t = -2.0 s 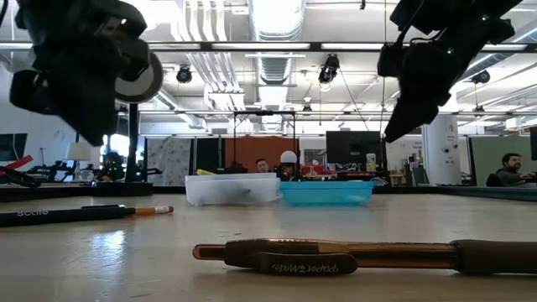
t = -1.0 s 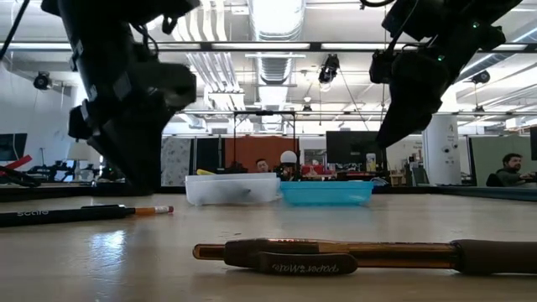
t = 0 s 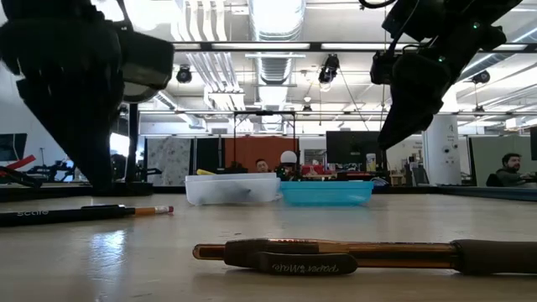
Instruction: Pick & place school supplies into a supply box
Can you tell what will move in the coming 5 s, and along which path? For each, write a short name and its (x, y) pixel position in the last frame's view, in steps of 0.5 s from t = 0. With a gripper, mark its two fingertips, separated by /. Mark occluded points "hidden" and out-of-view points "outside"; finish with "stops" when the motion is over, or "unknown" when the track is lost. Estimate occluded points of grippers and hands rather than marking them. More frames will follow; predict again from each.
black pen: (65, 216) (67, 216) (68, 216) (80, 214) (169, 165) (232, 145) (241, 167) (223, 196) stops
orange wooden pencil: (86, 213) (76, 210) (70, 208) stops
robot's left gripper: (108, 189)/(108, 189) (110, 209)/(111, 212) (94, 224)/(95, 228) (103, 227)/(103, 228) (224, 117)/(224, 117) (245, 153)/(245, 153) (243, 140)/(251, 135) (206, 135)/(216, 134) (196, 166)/(205, 166) (196, 170)/(206, 168) (212, 162)/(223, 158)

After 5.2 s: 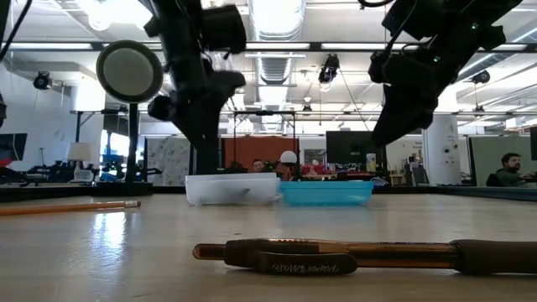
orange wooden pencil: (68, 208) (68, 208) (68, 208) (82, 213) (104, 219) (125, 222) (141, 223) (158, 224) (185, 226) (227, 227) (227, 227)
robot's left gripper: (204, 150)/(213, 147) (125, 162)/(131, 163) (44, 193)/(49, 197) (134, 175)/(147, 162) (66, 186)/(74, 183) (67, 223)/(78, 217) (64, 237)/(72, 234) (115, 245)/(119, 243) (185, 234)/(194, 225) (225, 190)/(236, 178) (168, 212)/(173, 204)
robot's right gripper: (373, 141)/(377, 146) (376, 143)/(380, 148) (376, 143)/(380, 148) (376, 143)/(380, 148) (376, 143)/(380, 148) (391, 129)/(392, 144) (351, 143)/(355, 157) (309, 184)/(313, 189) (259, 212)/(263, 216) (256, 211)/(259, 214) (245, 189)/(248, 192)

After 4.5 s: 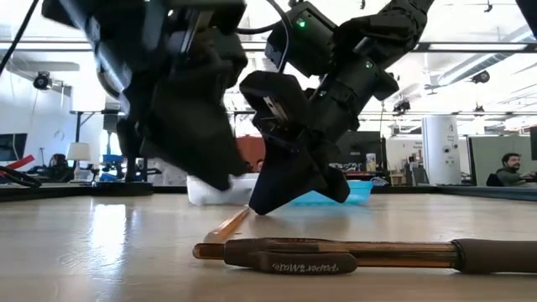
orange wooden pencil: (227, 227) (227, 227) (227, 227) (270, 224) (352, 209) (350, 207) (348, 205) (346, 203) (342, 202) stops
robot's left gripper: (225, 190)/(236, 178) (168, 212)/(173, 204) (169, 231)/(171, 228) (262, 235)/(269, 229) (328, 152)/(339, 149) (302, 154)/(313, 154) (295, 145)/(306, 144) (286, 143)/(297, 142) (272, 136)/(281, 136) (263, 145)/(273, 146) (252, 155)/(261, 156)
robot's right gripper: (256, 211)/(259, 214) (245, 189)/(248, 192) (317, 161)/(318, 164) (412, 194)/(413, 195) (410, 182)/(411, 184) (413, 202)/(418, 203) (384, 193)/(388, 194) (377, 191)/(381, 192) (361, 188)/(365, 189) (343, 184)/(346, 185) (333, 190)/(336, 191)

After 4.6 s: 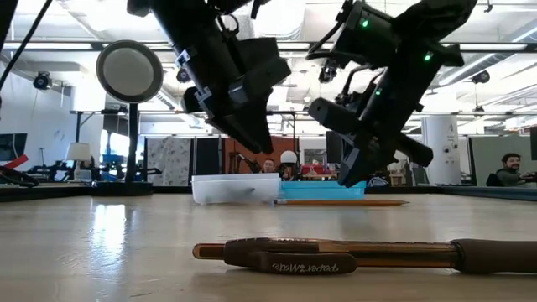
orange wooden pencil: (341, 202) (341, 202) (341, 202) (343, 203) (349, 204) (355, 206) stops
robot's left gripper: (259, 150)/(268, 150) (252, 155)/(261, 156) (252, 155)/(261, 156) (251, 155)/(261, 156) (252, 155)/(262, 156) (254, 161)/(266, 158) (275, 157)/(287, 151) (307, 143)/(315, 134) (309, 142)/(309, 142) (302, 149)/(302, 149) (303, 148)/(303, 148)
robot's right gripper: (342, 185)/(345, 186) (333, 191)/(337, 192) (339, 203)/(342, 204) (341, 205)/(345, 206) (349, 199)/(353, 200) (421, 156)/(423, 157) (443, 187)/(443, 187) (442, 197)/(442, 197) (434, 188)/(434, 188) (427, 205)/(427, 205) (429, 207)/(429, 207)

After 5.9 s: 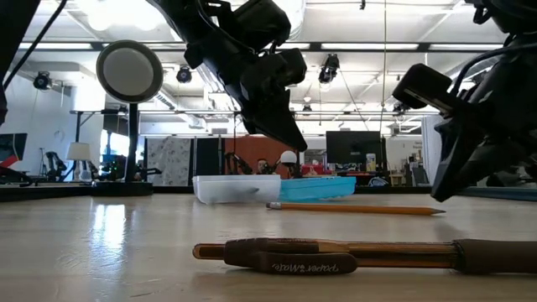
orange wooden pencil: (355, 208) (355, 208) (355, 208) (355, 208) (356, 200) (357, 195) (357, 195) (357, 195) (357, 195) (357, 195) (352, 196)
robot's left gripper: (303, 148)/(303, 148) (303, 148)/(303, 148) (303, 148)/(303, 148) (303, 148)/(303, 148) (303, 148)/(303, 148) (303, 148)/(303, 148) (295, 158)/(293, 156) (285, 173)/(281, 173) (283, 187)/(279, 188) (289, 181)/(286, 181) (286, 182)/(285, 182)
robot's right gripper: (435, 199)/(435, 199) (438, 202)/(438, 202) (436, 207)/(436, 207) (435, 206)/(435, 206) (430, 206)/(430, 206) (432, 209)/(432, 209) (434, 210)/(434, 210) stops

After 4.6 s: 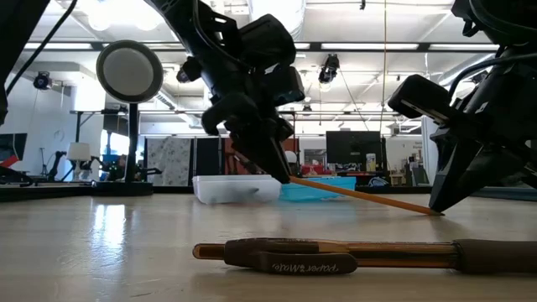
orange wooden pencil: (357, 195) (351, 196) (337, 153) (264, 151) (234, 167) (230, 182) hidden hidden hidden hidden hidden
robot's left gripper: (287, 181)/(286, 181) (283, 184)/(282, 184) (282, 149)/(282, 149) (237, 142)/(238, 141) (220, 149)/(221, 149) (219, 172)/(223, 170) (233, 153)/(238, 151) (245, 127)/(248, 122) (235, 120)/(237, 115) (186, 110)/(186, 104) (123, 101)/(118, 95)
robot's right gripper: (437, 213)/(437, 213) (437, 205)/(437, 205) (450, 157)/(450, 157) (453, 159)/(453, 159) (457, 165)/(457, 165) (460, 168)/(460, 168) (462, 173)/(462, 173) (469, 179)/(469, 179) (454, 148)/(454, 148) (476, 116)/(463, 134) (525, 123)/(494, 147)

